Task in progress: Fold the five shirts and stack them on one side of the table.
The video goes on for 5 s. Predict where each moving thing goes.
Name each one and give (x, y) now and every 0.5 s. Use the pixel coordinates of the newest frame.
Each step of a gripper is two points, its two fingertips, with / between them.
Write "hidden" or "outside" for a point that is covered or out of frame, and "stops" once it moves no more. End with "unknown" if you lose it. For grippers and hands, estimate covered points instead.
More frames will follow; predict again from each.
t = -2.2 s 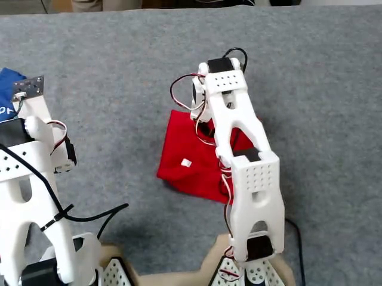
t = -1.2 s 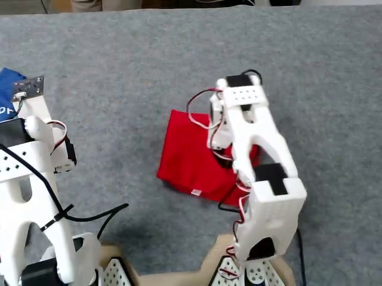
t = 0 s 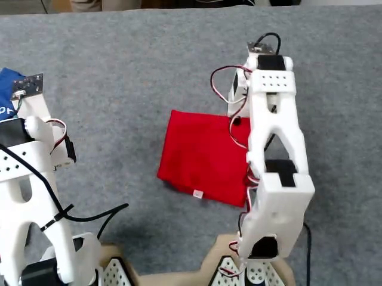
red folded shirt: (209, 156) (209, 156) (209, 156) (209, 156) (209, 156) (209, 156) (209, 155) (211, 150) (213, 145) stops
left gripper: (60, 168)/(48, 171) (62, 162)/(50, 165) (84, 161)/(72, 162) (101, 160)/(90, 160) stops
right gripper: (237, 123)/(258, 129) (260, 124)/(272, 119) (260, 130)/(269, 120) (260, 134)/(267, 122) (258, 134)/(264, 123) (256, 133)/(261, 125) (254, 129)/(259, 123) (252, 118)/(257, 113) (252, 113)/(258, 108) (256, 119)/(265, 116) (260, 125)/(272, 124)

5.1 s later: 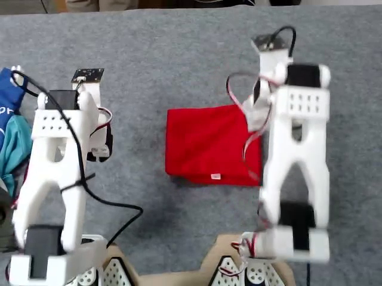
red folded shirt: (213, 145) (213, 145) (213, 145) (213, 145) (213, 144) (214, 144) (214, 143) (219, 139) (268, 144) (349, 181) (378, 224)
left gripper: (102, 161)/(91, 161) (82, 175)/(72, 176) (74, 181)/(64, 182) (75, 183)/(65, 184) (75, 185)/(66, 185) stops
right gripper: (260, 126)/(273, 125) (256, 160)/(267, 163) (240, 167)/(252, 174) (233, 161)/(247, 173) (237, 161)/(250, 173) (241, 164)/(251, 172) (245, 164)/(252, 170) (254, 158)/(260, 163) (305, 166)/(310, 171) (365, 188)/(368, 194) outside

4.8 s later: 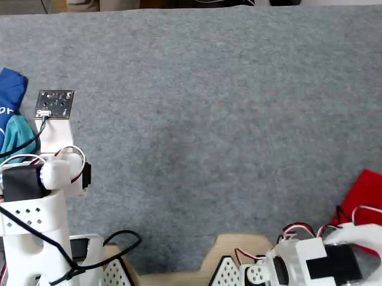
red folded shirt: (376, 214) (381, 237) (381, 239) stops
dark olive printed shirt: hidden hidden hidden hidden (4, 220) (4, 220) hidden hidden (96, 146) (126, 148) (157, 149)
left gripper: (75, 187)/(65, 187) (75, 187)/(65, 187) (55, 187)/(44, 190) (35, 188)/(22, 193) outside outside outside outside (158, 119)/(150, 118) (153, 114)/(137, 114) (148, 108)/(124, 110)
right gripper: outside outside outside (349, 164)/(359, 171) (268, 134)/(278, 134) (246, 124)/(256, 123) (246, 124)/(255, 122) (286, 133)/(296, 134) (326, 142)/(336, 145) (322, 139)/(333, 142) (318, 136)/(330, 139)

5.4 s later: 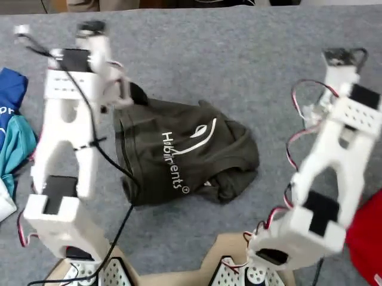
dark olive printed shirt: (181, 151) (181, 151) (181, 150) (179, 150) (176, 149) (174, 149) (171, 147) (168, 144) (165, 139) (164, 142) (166, 149)
left gripper: (144, 104)/(113, 107) (136, 101)/(115, 105) (124, 102)/(116, 105) (112, 103)/(107, 105) (101, 103)/(95, 105) (89, 104)/(84, 104) (84, 100)/(78, 101) (80, 94)/(74, 96) (74, 95)/(68, 97) (68, 104)/(63, 106) (69, 112)/(63, 113)
right gripper: (315, 133)/(328, 136) (282, 105)/(295, 106) (274, 96)/(287, 98) (253, 101)/(267, 102) (228, 109)/(242, 108) (203, 116)/(217, 114) (201, 112)/(212, 110) (205, 105)/(212, 104) (213, 90)/(219, 89) (208, 94)/(217, 93) (195, 109)/(209, 106)

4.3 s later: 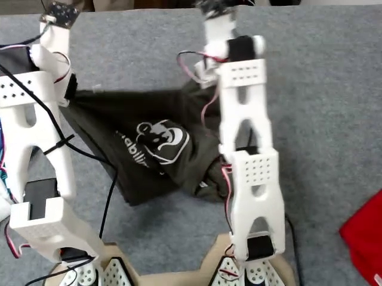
dark olive printed shirt: (163, 139) (165, 146) (167, 149) (167, 149) (168, 148) (171, 149) (170, 158) (171, 162) (171, 162) (175, 158) (180, 152)
left gripper: (68, 101)/(63, 102) (68, 108)/(63, 110) (69, 112)/(63, 114) (69, 112)/(63, 114) (69, 113)/(64, 115) (72, 119)/(67, 121) (77, 132)/(72, 133) (78, 149)/(72, 150) (77, 153)/(71, 154) stops
right gripper: (214, 88)/(220, 87) (200, 103)/(213, 101) (198, 115)/(210, 112) (208, 120)/(215, 118) (229, 109)/(235, 108) (241, 106)/(248, 106) (230, 132)/(241, 131) (229, 132)/(246, 131) (234, 139)/(244, 138) (237, 121)/(244, 120) (240, 95)/(246, 95)

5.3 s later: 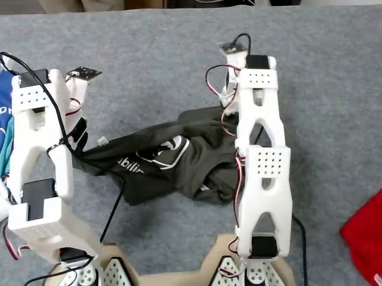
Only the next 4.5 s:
dark olive printed shirt: (178, 157) (178, 157) (178, 157) (178, 157) (178, 157) (178, 157) (178, 157) (174, 139) (174, 105) (181, 107)
left gripper: (77, 154)/(72, 154) (77, 154)/(72, 154) (77, 154)/(72, 154) (77, 154)/(72, 154) (77, 154)/(72, 154) (77, 154)/(72, 154) (77, 154)/(72, 154) (69, 118)/(64, 120) (55, 74)/(49, 75) (23, 54)/(17, 56)
right gripper: (233, 118)/(244, 117) (227, 124)/(243, 122) (228, 111)/(243, 111) (233, 111)/(248, 112) (234, 115)/(248, 116) (232, 117)/(243, 118) (236, 115)/(242, 116) (256, 84)/(262, 85) (282, 29)/(291, 29) (331, 26)/(343, 26)

